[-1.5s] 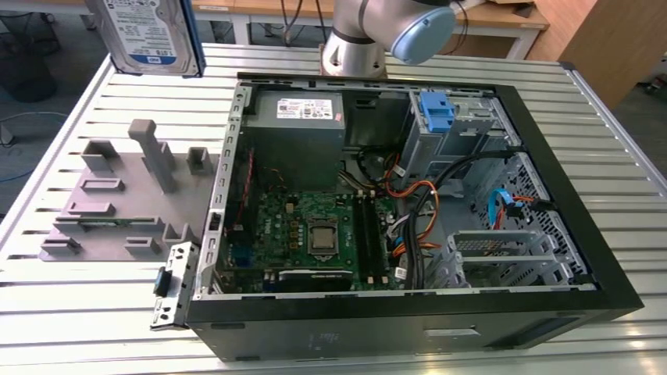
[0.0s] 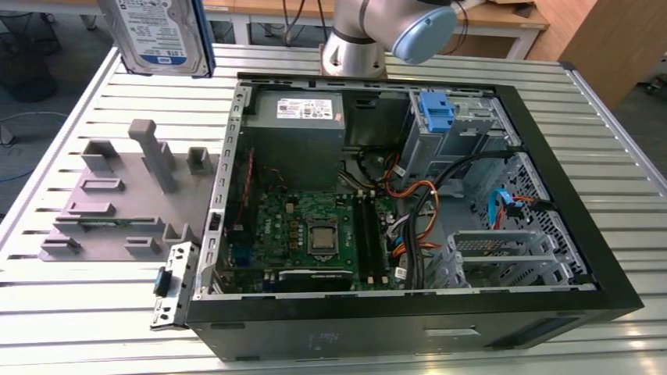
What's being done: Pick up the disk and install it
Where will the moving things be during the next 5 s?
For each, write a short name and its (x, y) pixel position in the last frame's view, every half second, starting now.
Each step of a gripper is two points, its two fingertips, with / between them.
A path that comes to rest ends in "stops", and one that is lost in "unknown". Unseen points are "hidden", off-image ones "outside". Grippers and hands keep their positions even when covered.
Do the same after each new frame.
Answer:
hard disk in blue caddy: (157, 25) (159, 25) (160, 25) (161, 26) (162, 26) (167, 26) (174, 26) (181, 26) (188, 26) (196, 26) (203, 26)

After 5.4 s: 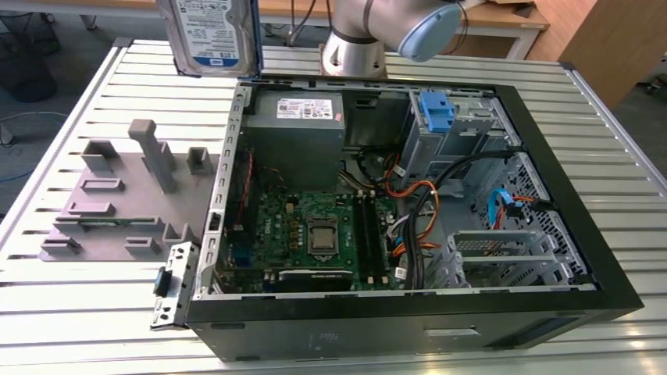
hard disk in blue caddy: (210, 26) (217, 26) (225, 27) (233, 27) (242, 27) (252, 27) (262, 27) (274, 28) (285, 28) (297, 28) (309, 28)

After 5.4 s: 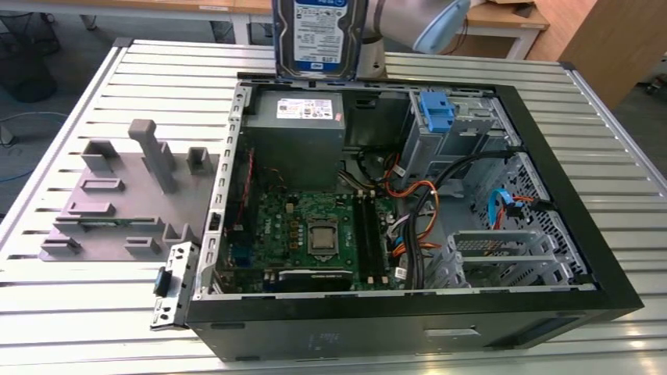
hard disk in blue caddy: (319, 28) (331, 29) (342, 29) (353, 29) (364, 29) (374, 30) (383, 30) (393, 31) (403, 31) (412, 31) (422, 31)

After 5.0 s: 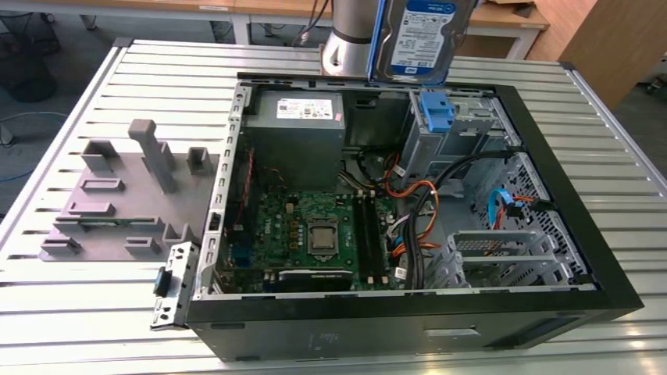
hard disk in blue caddy: (422, 31) (427, 31) (433, 31) (429, 31) (422, 31) (412, 31) (408, 32) (406, 32) (407, 34) (408, 37) (410, 40)

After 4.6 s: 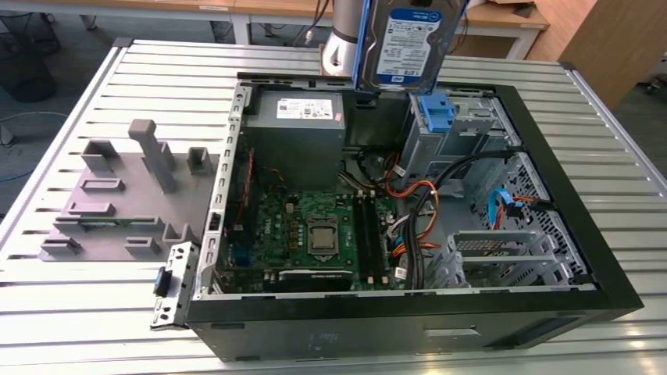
hard disk in blue caddy: (409, 37) (410, 40) (412, 44) (414, 48) (415, 52) (418, 57) (420, 62) (423, 68) (425, 73) (427, 77) (428, 80)
black robot gripper: (420, 5)/(418, 0) (422, 9)/(420, 2) (424, 12)/(421, 4) (426, 17)/(423, 8) (428, 23)/(425, 14) (430, 28)/(427, 19) (433, 34)/(430, 24) (436, 40)/(432, 30) (438, 47)/(434, 35) (440, 50)/(436, 39) (442, 54)/(438, 43)

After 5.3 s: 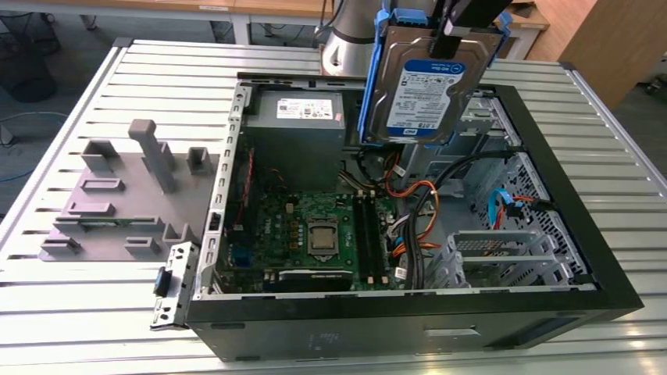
hard disk in blue caddy: (429, 82) (430, 81) (435, 80) (442, 80) (446, 88) (451, 95) (455, 104) (459, 114) (464, 126) (470, 142) (475, 156)
black robot gripper: (443, 56)/(439, 45) (444, 55)/(440, 43) (449, 55)/(444, 43) (457, 55)/(452, 44) (462, 63)/(457, 51) (467, 71)/(462, 59) (472, 81)/(466, 68) (478, 92)/(471, 79) (485, 107)/(479, 92) (493, 125)/(486, 109) (500, 140)/(493, 123)

